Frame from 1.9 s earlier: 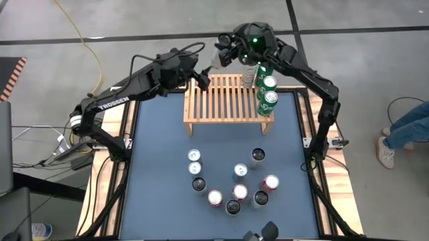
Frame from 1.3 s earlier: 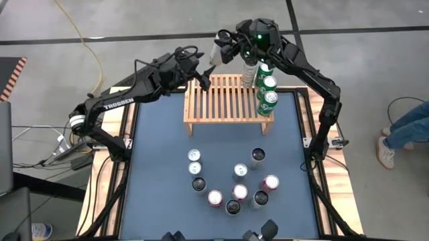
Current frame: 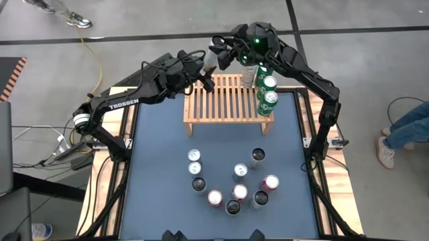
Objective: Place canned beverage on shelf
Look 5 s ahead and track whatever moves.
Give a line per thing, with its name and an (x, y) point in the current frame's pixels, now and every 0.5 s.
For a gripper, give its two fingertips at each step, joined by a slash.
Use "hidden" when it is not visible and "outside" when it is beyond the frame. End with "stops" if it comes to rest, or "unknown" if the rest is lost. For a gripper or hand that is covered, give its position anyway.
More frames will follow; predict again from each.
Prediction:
tall white can with black top: (213, 54) (215, 59) (216, 70) (212, 80) (210, 85) (211, 91) (212, 101) (212, 104) stops
robot's left gripper: (207, 57)/(215, 65) (212, 62)/(219, 70) (220, 76)/(216, 85) (216, 88)/(208, 96) (215, 90)/(207, 98) (213, 101)/(206, 105) (211, 109)/(205, 112) (211, 112)/(205, 115) (210, 113)/(205, 116) (210, 113)/(205, 117) (212, 109)/(207, 114)
robot's right gripper: (214, 46)/(221, 41) (220, 50)/(225, 38) (260, 53)/(258, 35) (235, 70)/(227, 55) (224, 76)/(216, 59) (226, 89)/(219, 70) (228, 94)/(221, 74) (222, 101)/(213, 83) (223, 104)/(214, 88) (218, 105)/(213, 96) (221, 99)/(217, 91)

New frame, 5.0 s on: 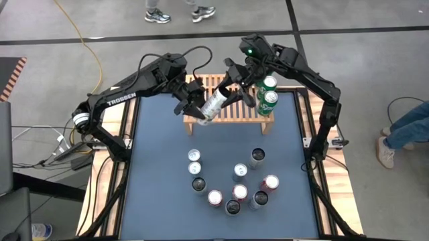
tall white can with black top: (213, 106) (221, 89) (222, 86) (226, 81) (239, 78) (249, 78) (248, 82) (246, 86) (247, 88) (246, 92) (246, 93)
robot's left gripper: (212, 109)/(207, 114) (213, 95)/(212, 102) (213, 93)/(212, 101) (211, 89)/(212, 100) (207, 90)/(210, 101) (206, 88)/(210, 99) (208, 87)/(211, 98) (210, 83)/(213, 94) (214, 79)/(215, 91) (215, 79)/(216, 91) (222, 83)/(221, 96)
robot's right gripper: (221, 99)/(217, 91) (232, 83)/(231, 75) (232, 81)/(231, 73) (237, 77)/(236, 68) (248, 76)/(248, 67) (256, 79)/(258, 70) (254, 82)/(255, 74) (252, 86)/(254, 77) (252, 90)/(253, 82) (252, 91)/(253, 83) (251, 93)/(252, 85)

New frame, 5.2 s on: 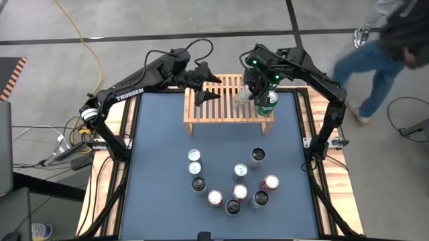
robot's left gripper: (223, 83)/(223, 97) (237, 84)/(237, 98) (242, 91)/(240, 104) (243, 93)/(242, 105) (245, 94)/(244, 104) (245, 93)/(245, 103) (246, 88)/(246, 97) (246, 78)/(246, 86) (247, 83)/(249, 91) stops
robot's right gripper: (251, 94)/(251, 85) (250, 96)/(250, 88) (250, 96)/(250, 87) (248, 96)/(248, 88) (247, 97)/(247, 87) (247, 97)/(247, 86) (249, 87)/(250, 75) (265, 66)/(270, 54) stops

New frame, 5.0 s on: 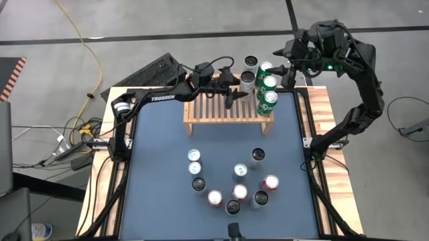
robot's left gripper: (247, 84)/(249, 93) (249, 86)/(250, 94) (248, 86)/(250, 97) (244, 85)/(246, 96) (232, 83)/(234, 95) (214, 70)/(219, 83) (211, 66)/(216, 79) (214, 72)/(218, 85) (236, 91)/(237, 98) (243, 100)/(243, 100) (245, 98)/(245, 98)
robot's right gripper: (268, 67)/(272, 55) (268, 69)/(272, 56) (269, 70)/(273, 57) (268, 72)/(272, 60) (249, 86)/(249, 76) (239, 92)/(239, 92) (243, 87)/(243, 87) (242, 88)/(242, 88) (263, 72)/(263, 72) (277, 68)/(277, 68) (277, 68)/(277, 68)

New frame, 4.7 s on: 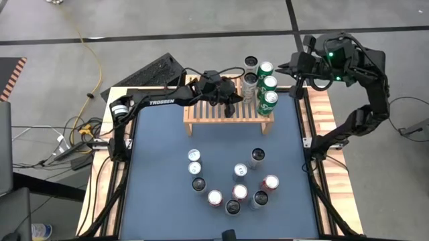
robot's left gripper: (243, 98)/(243, 98) (243, 98)/(243, 98) (229, 96)/(229, 96) (203, 105)/(201, 114) (182, 120)/(178, 133) (181, 125)/(177, 138) (181, 128)/(176, 141) (181, 126)/(177, 140) stops
robot's right gripper: (277, 68)/(277, 68) (278, 69)/(278, 69) (277, 81)/(277, 80) (274, 115)/(275, 104) (263, 145)/(267, 135) (258, 154)/(265, 145) (262, 161)/(270, 150) (257, 155)/(268, 146) (255, 157)/(266, 148) (253, 160)/(265, 152) (256, 158)/(263, 154)

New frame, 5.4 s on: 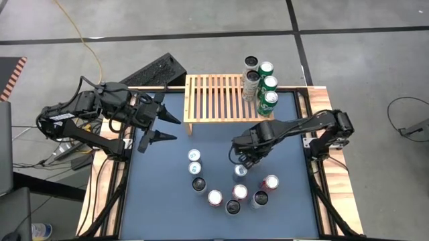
tall white can with black top: (257, 159) (253, 146) (250, 134) (246, 121) (247, 120) (246, 120) (242, 123) (241, 125) (241, 127) (243, 125) (248, 104)
robot's left gripper: (181, 124)/(178, 137) (182, 122)/(179, 136) (191, 122)/(188, 136) (224, 111)/(220, 123) (235, 103)/(232, 120) (243, 106)/(241, 121) (247, 111)/(243, 126) (250, 116)/(246, 129) (249, 122)/(245, 132) (249, 119)/(247, 129) (253, 93)/(253, 104)
robot's right gripper: (256, 157)/(262, 153) (254, 140)/(258, 135) (253, 116)/(254, 109) (255, 119)/(255, 111) (255, 118)/(255, 110) (255, 119)/(254, 111) (249, 122)/(249, 114) (249, 123)/(249, 115) (249, 125)/(248, 117) (249, 123)/(250, 106) (272, 93)/(278, 76)

